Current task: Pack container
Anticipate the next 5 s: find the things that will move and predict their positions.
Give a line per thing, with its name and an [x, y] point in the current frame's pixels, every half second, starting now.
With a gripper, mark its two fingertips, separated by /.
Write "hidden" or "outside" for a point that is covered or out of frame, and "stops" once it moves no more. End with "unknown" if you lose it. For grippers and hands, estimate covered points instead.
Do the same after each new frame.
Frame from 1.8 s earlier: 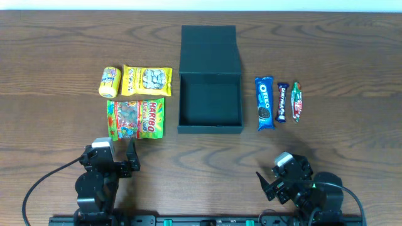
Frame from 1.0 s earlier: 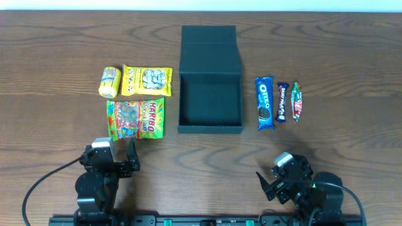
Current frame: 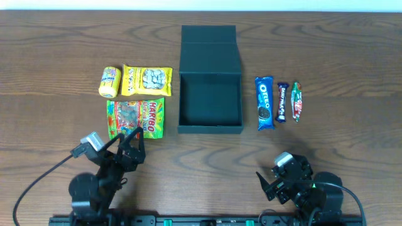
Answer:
green Haribo bag: [136, 119] [136, 119] [135, 118] [139, 108] [164, 66] [201, 66] [202, 90] [203, 105] stops
left gripper: [141, 127]/[121, 134] [147, 127]/[137, 120] [151, 126]/[150, 110] [151, 113]/[151, 105] [177, 74]/[176, 67] [213, 77]/[213, 68] [218, 95]/[219, 79] [202, 104]/[202, 81] [162, 85]/[162, 63] [165, 87]/[165, 68] [164, 86]/[164, 73]
right gripper: [256, 172]/[276, 161] [256, 172]/[276, 161] [256, 172]/[276, 161] [256, 172]/[276, 161] [256, 172]/[276, 161] [256, 172]/[276, 161] [256, 172]/[276, 161] [256, 172]/[276, 161] [248, 165]/[274, 139] [246, 175]/[264, 140] [253, 148]/[271, 129]

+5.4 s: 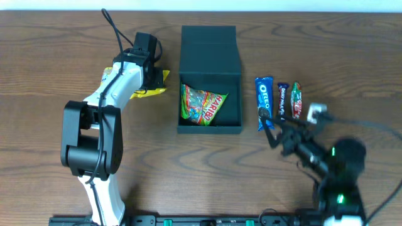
yellow candy bag: [146, 83] [151, 86] [156, 92] [156, 94] [156, 94] [156, 94] [156, 94] [156, 94] [165, 94] [188, 97] [201, 107]
blue Oreo pack: [265, 103] [265, 103] [266, 100] [265, 86] [249, 84] [232, 101] [230, 104] stops
left gripper: [161, 83]/[161, 75] [159, 72]/[158, 64] [162, 71]/[161, 57] [164, 75]/[163, 54] [165, 79]/[164, 57] [170, 84]/[170, 62] [170, 94]/[170, 73] [169, 103]/[170, 88] [176, 98]/[176, 90] [194, 101]/[195, 92] [204, 106]/[206, 88]
right gripper: [261, 118]/[280, 117] [261, 101]/[277, 99] [260, 102]/[274, 102] [259, 88]/[271, 88] [243, 86]/[256, 85] [225, 97]/[239, 96] [230, 89]/[241, 79] [243, 87]/[244, 62] [254, 86]/[256, 61] [271, 86]/[276, 62] [278, 86]/[285, 62]

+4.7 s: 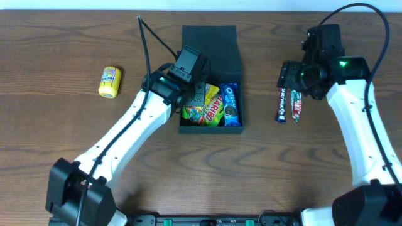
yellow candy bag: [197, 99] [202, 109] stops
left gripper: [202, 102]/[203, 93] [202, 104]/[204, 82] [185, 90]/[183, 65] [164, 82]/[157, 55] [164, 82]/[157, 55] [156, 81]/[149, 53] [155, 83]/[148, 56] [153, 84]/[146, 56] [142, 81]/[140, 58] [128, 83]/[128, 64] [127, 88]/[128, 70]
right gripper: [278, 86]/[285, 62] [275, 88]/[282, 64] [258, 101]/[261, 79] [226, 118]/[224, 107] [215, 110]/[213, 100] [197, 117]/[193, 105] [200, 109]/[195, 99] [200, 116]/[195, 104] [220, 98]/[212, 84] [234, 85]/[225, 69] [236, 83]/[227, 68]

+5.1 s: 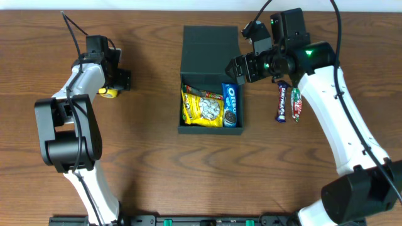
yellow Mentos bottle: [110, 82] [112, 82] [149, 84] [185, 86] [199, 87] stops
purple Dairy Milk bar: [282, 102] [282, 102] [282, 102] [282, 102] [282, 102] [282, 102] [282, 102] [267, 97] [238, 93] [225, 98] [224, 98]
left gripper: [128, 89]/[129, 72] [123, 89]/[123, 73] [158, 88]/[151, 79] [192, 87]/[180, 85] [203, 71]/[190, 81] [185, 68]/[183, 60] [174, 72]/[179, 48] [174, 71]/[179, 47] [174, 70]/[178, 45] stops
right gripper: [236, 83]/[227, 68] [260, 78]/[254, 60] [274, 77]/[272, 58] [288, 76]/[289, 56] [285, 88]/[289, 69] [276, 101]/[287, 93] [276, 104]/[287, 104] [263, 99]/[271, 98] [234, 96]/[242, 95] [231, 104]/[241, 103] [262, 108]/[275, 110]

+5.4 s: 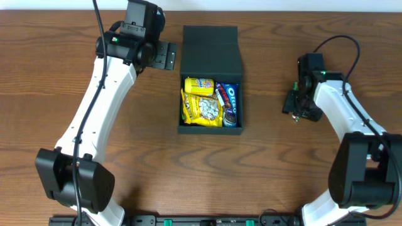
dark green box with hinged lid: [211, 80] [211, 80] [211, 80] [211, 80] [211, 80] [212, 80] [212, 80] [212, 79] [212, 77] [210, 72] [210, 66]
red and green KitKat bar: [296, 102] [284, 93] [271, 84] [259, 80] [245, 93] [237, 101] [237, 101] [237, 101] [237, 100] [236, 100] [231, 103]
left gripper: [173, 69]/[176, 44] [173, 69]/[176, 44] [173, 69]/[176, 44] [173, 69]/[176, 44] [173, 68]/[176, 43] [170, 64]/[172, 39] [164, 63]/[164, 50] [166, 63]/[165, 58] [174, 63]/[174, 58] [178, 62]/[178, 57] [180, 44]/[180, 40]
right gripper: [286, 111]/[303, 116] [276, 103]/[290, 106] [266, 95]/[276, 96] [255, 90]/[263, 90] [241, 101]/[249, 101] [245, 92]/[252, 81] [255, 76]/[258, 65] [247, 73]/[249, 69] [244, 68]/[245, 63] [242, 65]/[242, 60] [246, 50]/[246, 45]

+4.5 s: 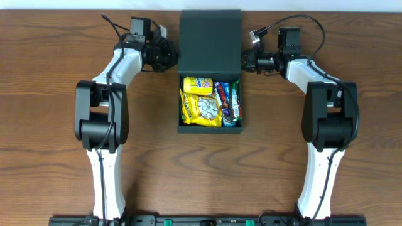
dark green box with hinged lid: [210, 72] [210, 66] [207, 95] [205, 100] [206, 103] [209, 103] stops
left gripper: [178, 62]/[178, 57] [180, 44]/[180, 40] [181, 45]/[180, 41] [168, 75]/[167, 70] [164, 99]/[164, 95] [175, 111]/[175, 107] [158, 99]/[156, 90] [133, 141]/[129, 149] [145, 159]/[116, 164] [145, 157]/[114, 162] [133, 146]/[100, 150]
right gripper: [242, 65]/[242, 60] [246, 50]/[246, 45] [231, 59]/[232, 56] [245, 80]/[246, 76] [249, 94]/[249, 89] [243, 94]/[243, 89] [266, 80]/[266, 70] [289, 141]/[308, 136] [279, 193]/[313, 182] [277, 196]/[311, 185] [276, 196]/[311, 185]

